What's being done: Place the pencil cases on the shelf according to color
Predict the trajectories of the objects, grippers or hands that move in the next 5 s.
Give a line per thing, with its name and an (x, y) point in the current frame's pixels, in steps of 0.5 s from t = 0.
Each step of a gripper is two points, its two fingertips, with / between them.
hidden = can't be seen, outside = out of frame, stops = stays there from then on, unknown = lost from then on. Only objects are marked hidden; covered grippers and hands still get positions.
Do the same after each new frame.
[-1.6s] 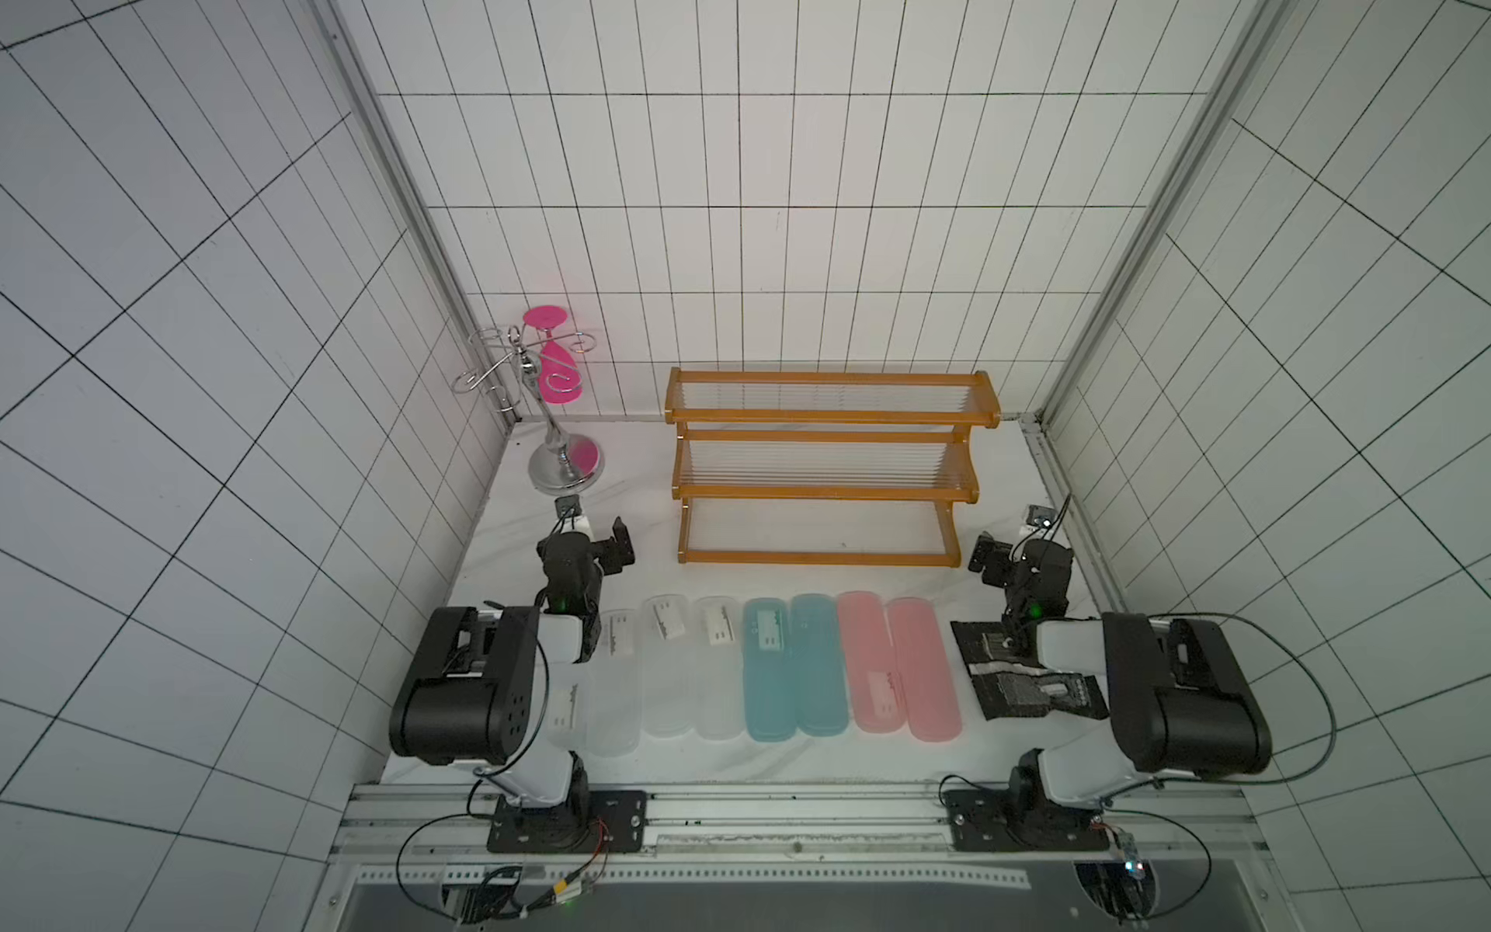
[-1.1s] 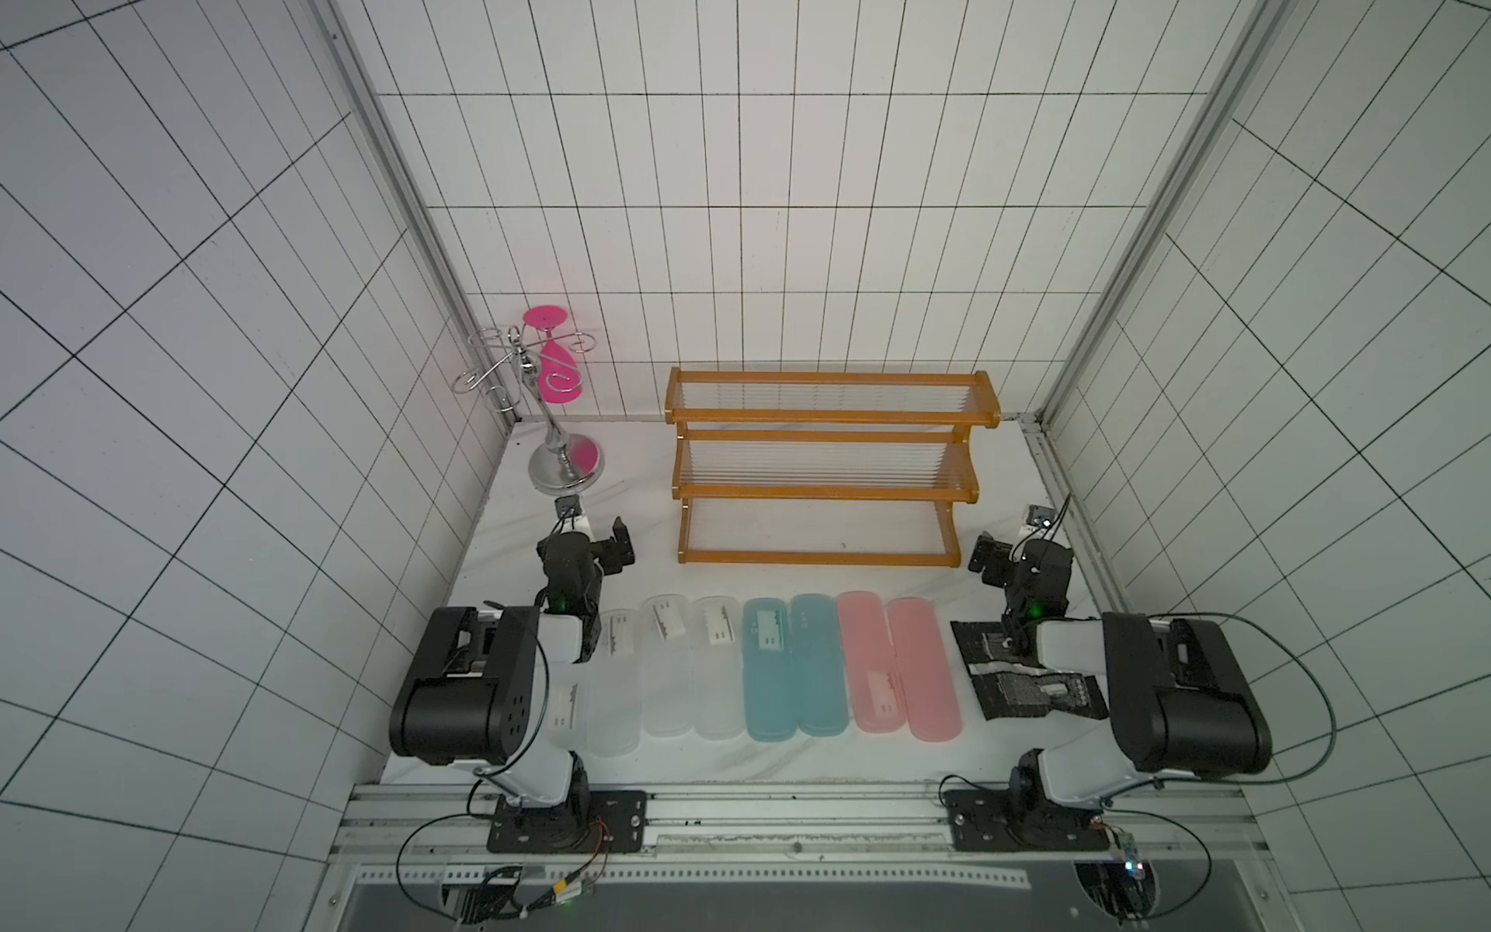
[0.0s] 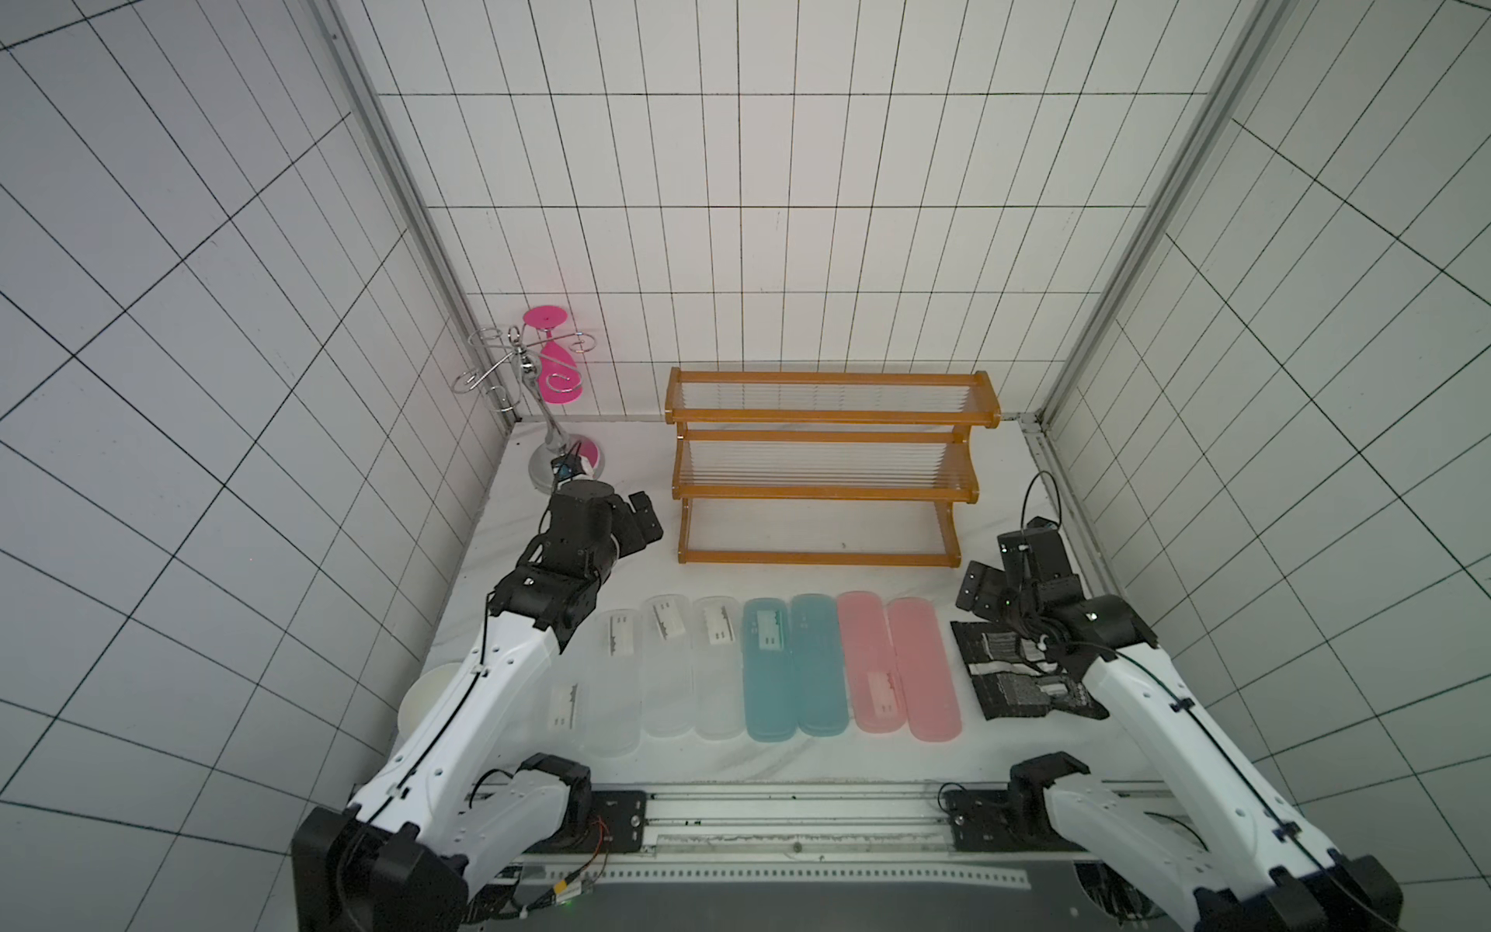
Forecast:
plain pink pencil case: (923, 669) (923, 669) (923, 669) (923, 667) (927, 661) (925, 657) (922, 653) (920, 638) (918, 578) (960, 467) (969, 417)
robot's left gripper: (590, 524)/(647, 501) (618, 564)/(674, 544) (632, 578)/(687, 559) (636, 577)/(691, 559) (641, 577)/(695, 560) (643, 576)/(697, 559) (644, 576)/(698, 559) (642, 570)/(696, 554) (648, 530)/(701, 513) (668, 493)/(721, 477) (685, 487)/(737, 473)
robot's right gripper: (967, 582)/(1028, 604) (931, 652)/(988, 668) (913, 681)/(973, 691) (910, 689)/(969, 702) (906, 683)/(963, 696) (912, 672)/(968, 685) (901, 686)/(956, 695) (906, 681)/(956, 685) (894, 623)/(947, 622) (936, 509)/(993, 511) (943, 451)/(996, 454)

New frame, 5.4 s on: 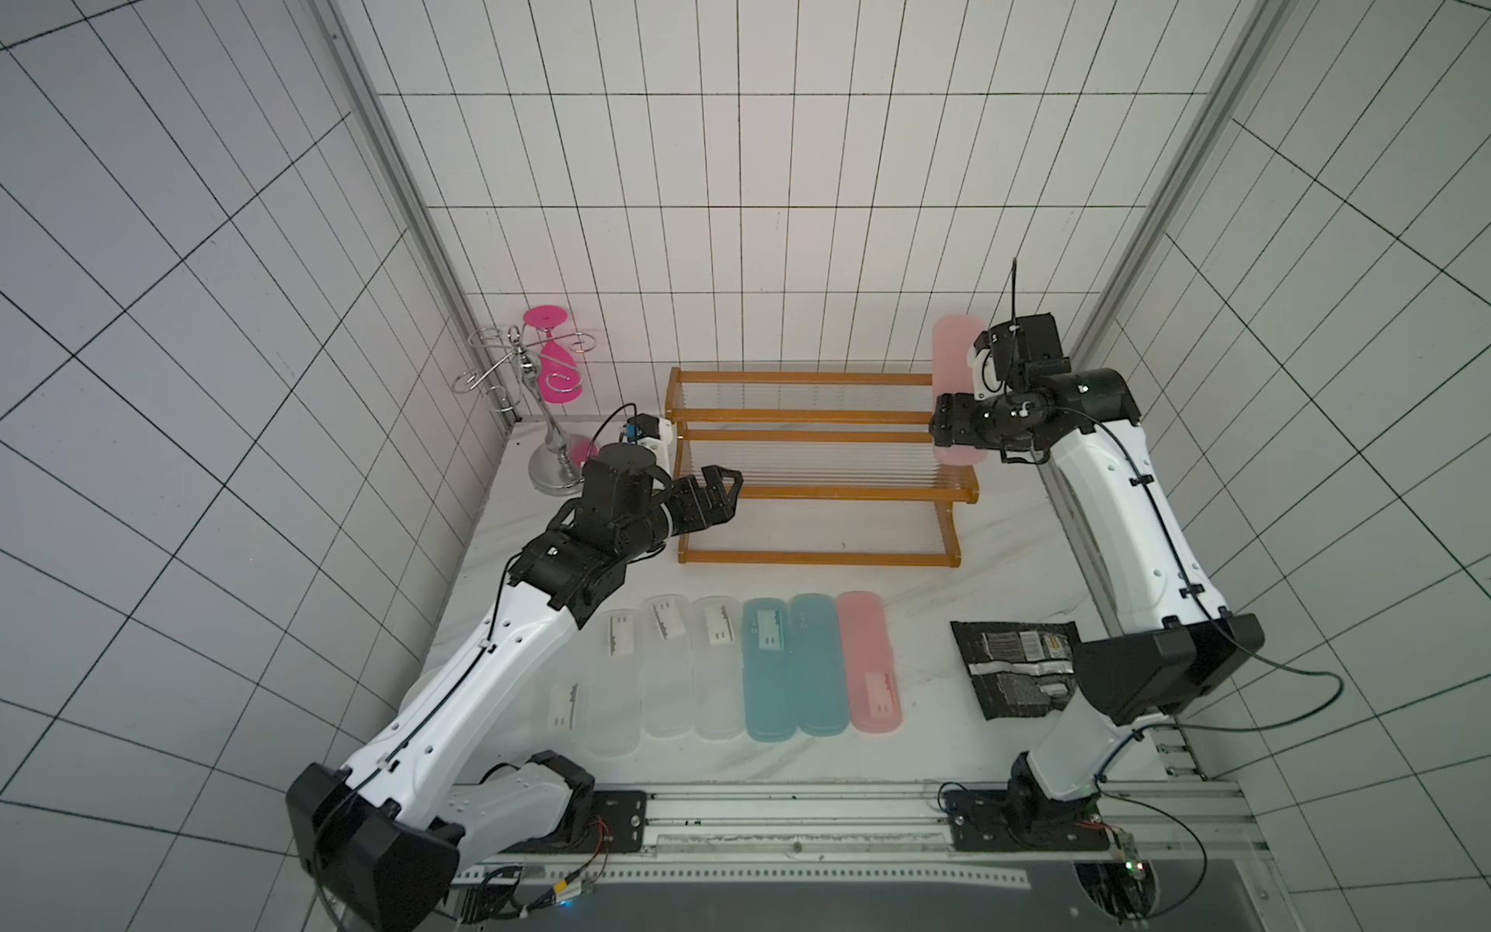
robot's left gripper: (688, 491)/(741, 478) (690, 501)/(741, 487) (689, 505)/(741, 491) (677, 523)/(731, 509) (676, 560)/(733, 550) (660, 571)/(719, 562) (653, 581)/(712, 575) (659, 591)/(715, 582) stops
robot's right gripper: (936, 426)/(985, 429) (933, 422)/(984, 426) (936, 405)/(995, 411) (977, 404)/(1045, 414) (941, 539)/(1002, 548) (898, 630)/(954, 636) (866, 676)/(921, 682) (844, 683)/(899, 685) (862, 674)/(917, 679) (858, 698)/(915, 694) (853, 698)/(912, 696)

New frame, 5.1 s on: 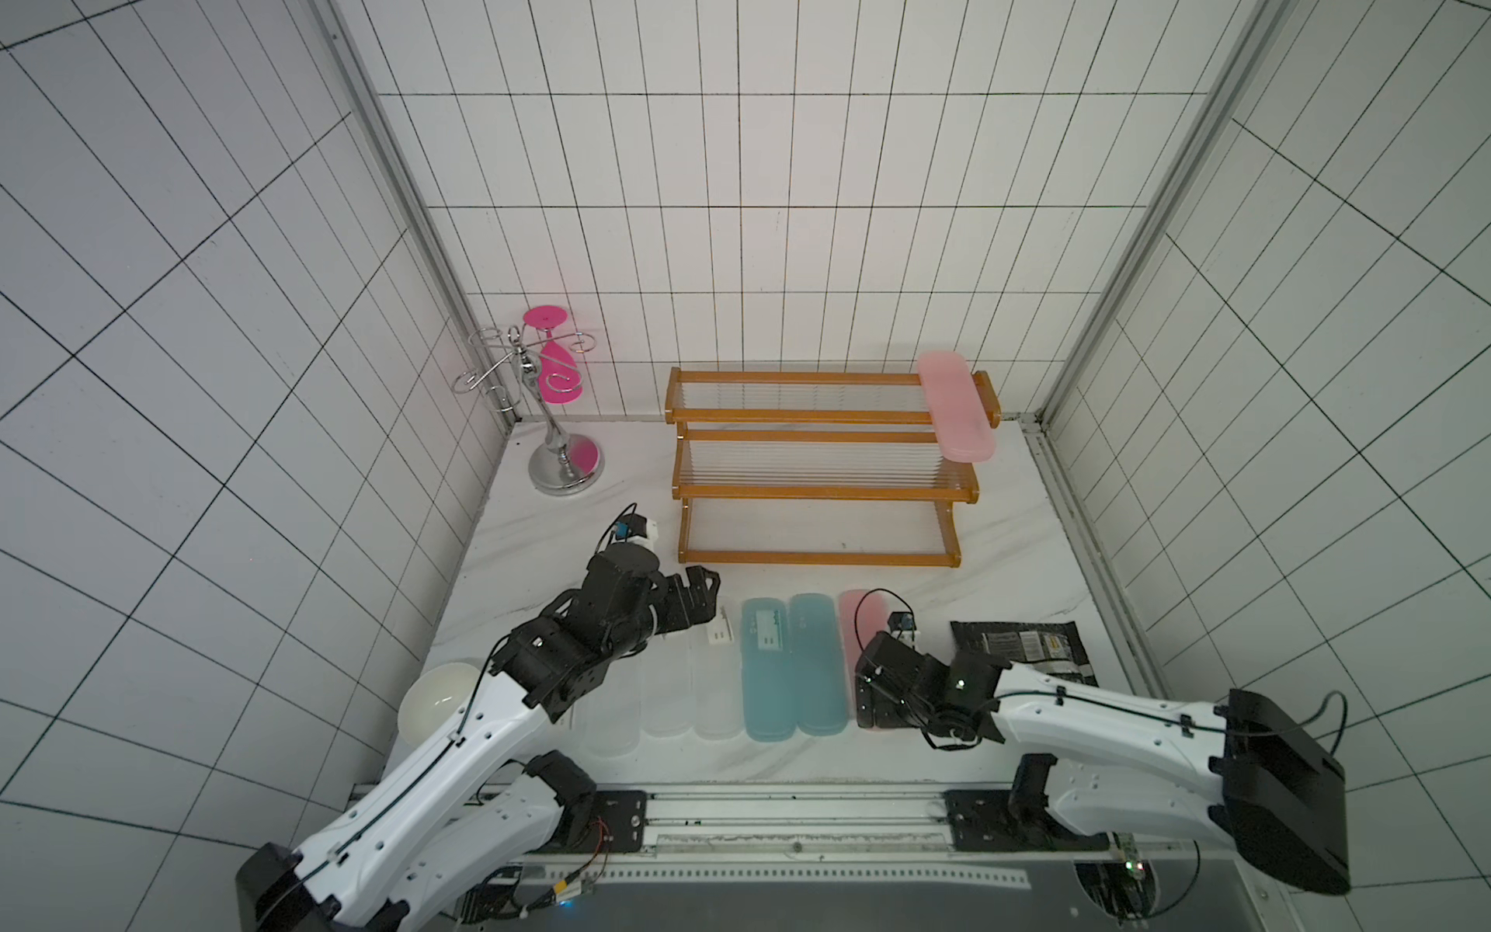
robot's right gripper: (858, 701)/(917, 700) (849, 702)/(909, 700) (844, 701)/(903, 700) (875, 685)/(935, 688) (862, 698)/(923, 696) (853, 690)/(912, 689) (860, 688)/(920, 686) (841, 686)/(900, 680) (867, 672)/(926, 674) (848, 671)/(906, 668) (839, 663)/(895, 659)

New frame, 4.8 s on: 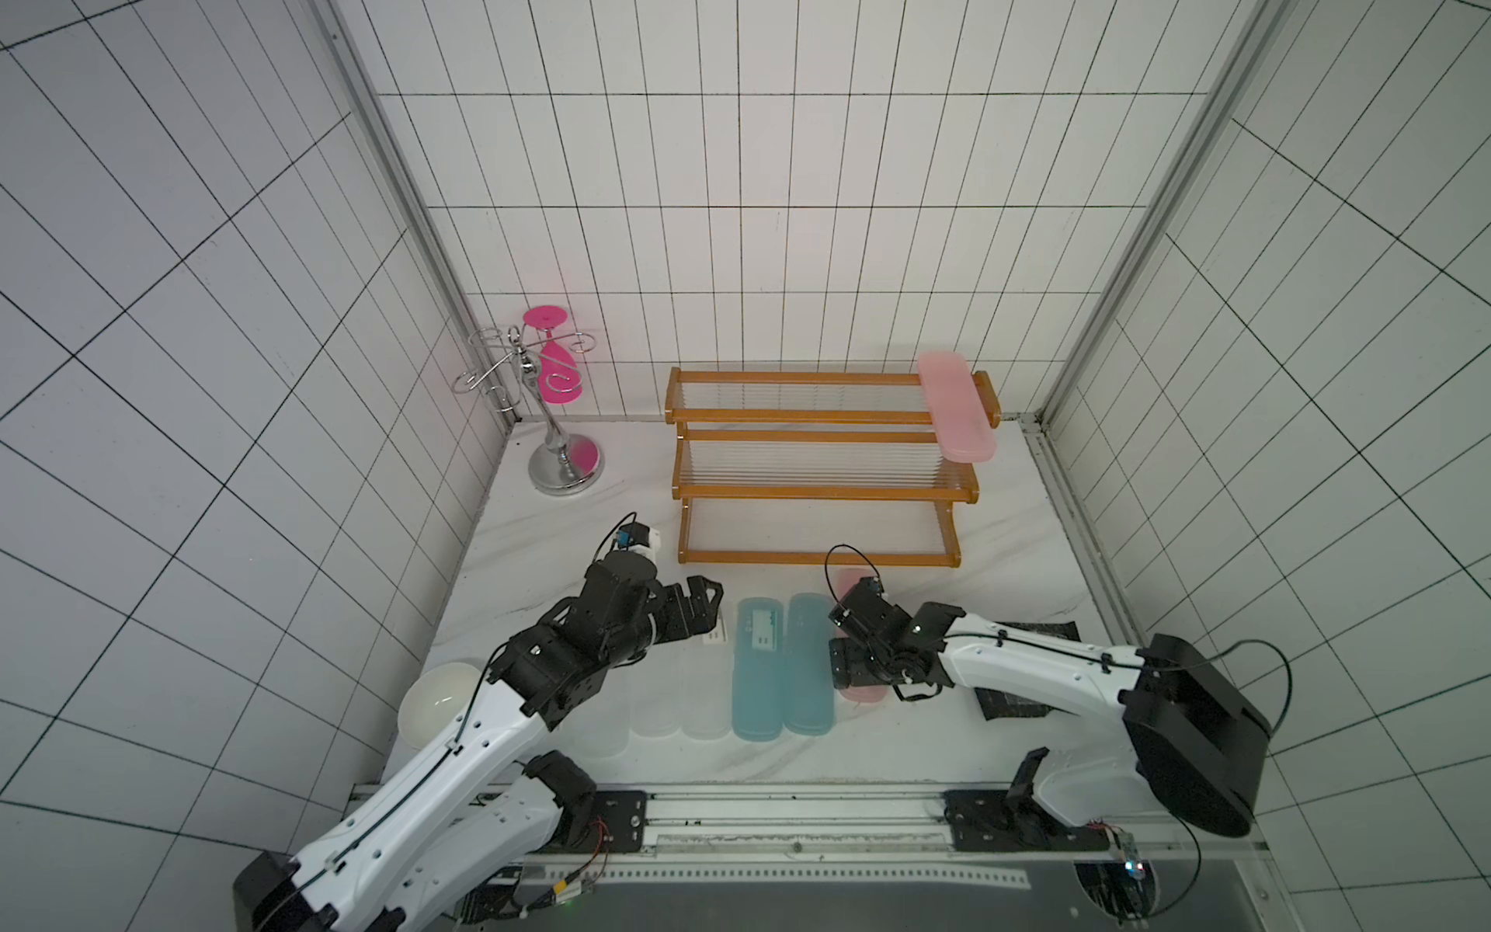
pink pencil case with label: (860, 636) (867, 634) (873, 634) (868, 634) (878, 628) (885, 564) (910, 432) (905, 381) (891, 387) stops
robot's left gripper: (667, 602)/(721, 590) (671, 606)/(725, 594) (671, 606)/(725, 594) (668, 603)/(722, 592) (666, 602)/(721, 591) (661, 537)/(717, 527) (689, 482)/(749, 473) (687, 481)/(742, 470) (694, 489)/(747, 479) (695, 493)/(747, 483) (700, 525)/(751, 513)
robot's right gripper: (838, 666)/(894, 661) (860, 665)/(916, 666) (859, 677)/(918, 673) (846, 677)/(904, 673) (860, 671)/(907, 669) (860, 626)/(912, 621) (884, 476)/(939, 477) (887, 417)/(938, 417) (873, 420)/(924, 419) (870, 400)/(929, 402) (952, 454)/(1015, 461)

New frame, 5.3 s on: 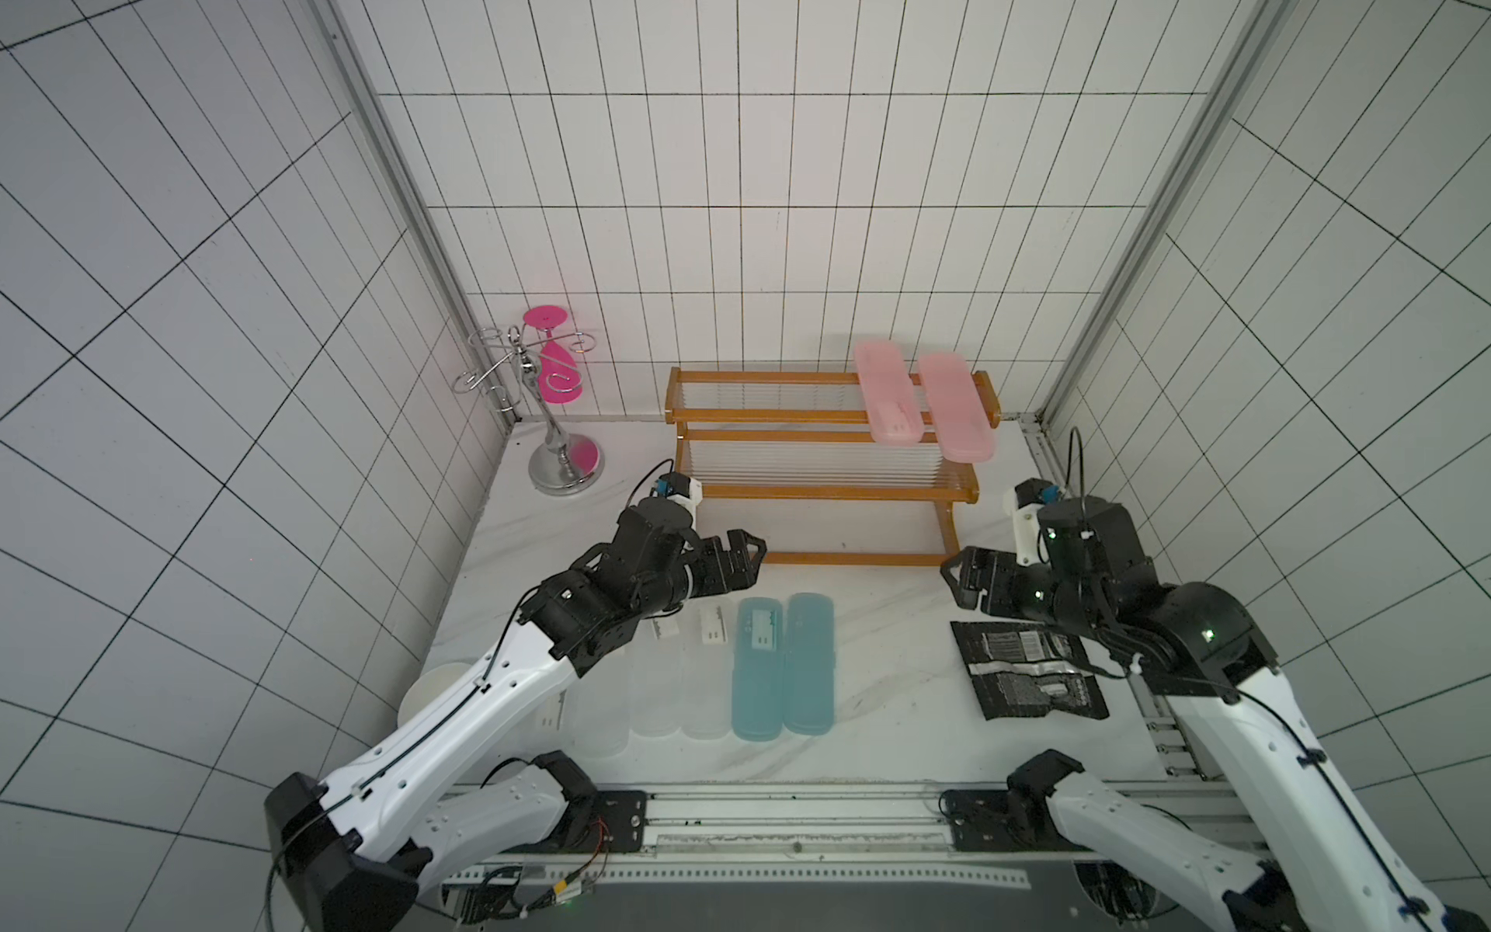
plain blue pencil case: (808, 664) (808, 664) (808, 664) (808, 664) (809, 664) (813, 664) (811, 664) (841, 666) stops
robot's left gripper: (709, 557)/(764, 547) (697, 579)/(755, 563) (645, 617)/(698, 591) (633, 629)/(685, 600) (646, 639)/(700, 614) (640, 619)/(695, 592) (588, 649)/(639, 611) (597, 672)/(649, 636) (553, 642)/(603, 598) (570, 655)/(617, 615) (620, 644)/(673, 616)
robot's right gripper: (942, 568)/(996, 575) (919, 656)/(971, 665) (848, 667)/(907, 670) (802, 680)/(862, 679) (822, 682)/(882, 687) (837, 675)/(897, 675) (774, 672)/(833, 665) (824, 689)/(885, 687) (828, 681)/(887, 675) (829, 690)/(887, 679) (843, 678)/(901, 670)

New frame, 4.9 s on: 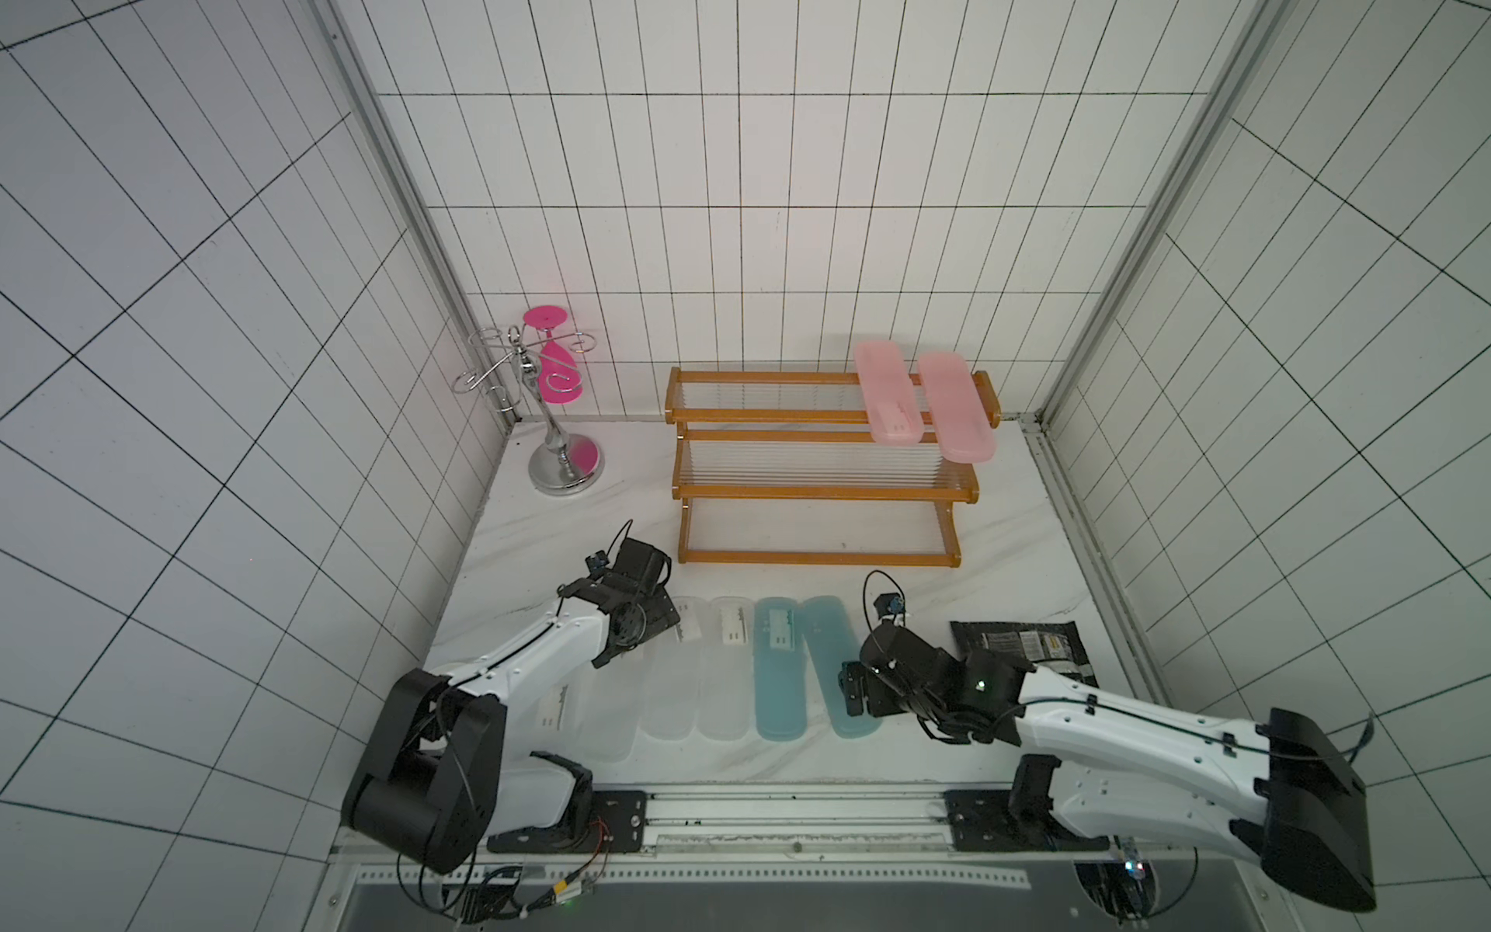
plain blue pencil case: (841, 666) (848, 666) (844, 666) (845, 666) (855, 655) (859, 626) (822, 552) (787, 490) (762, 468) stops
robot's left gripper: (610, 644)/(661, 614) (620, 634)/(673, 604) (610, 612)/(664, 580) (611, 613)/(665, 581) (607, 610)/(662, 578) (605, 600)/(659, 567) (608, 576)/(663, 545) (624, 562)/(678, 535) (637, 574)/(690, 549) (637, 582)/(689, 556) (652, 602)/(701, 574)
robot's right gripper: (841, 680)/(899, 671) (849, 685)/(908, 678) (826, 710)/(887, 704) (836, 717)/(893, 715) (840, 718)/(890, 714) (852, 680)/(905, 677) (813, 601)/(865, 593) (772, 533)/(818, 528) (746, 498)/(794, 495) (756, 486)/(815, 486) (802, 599)/(858, 592)

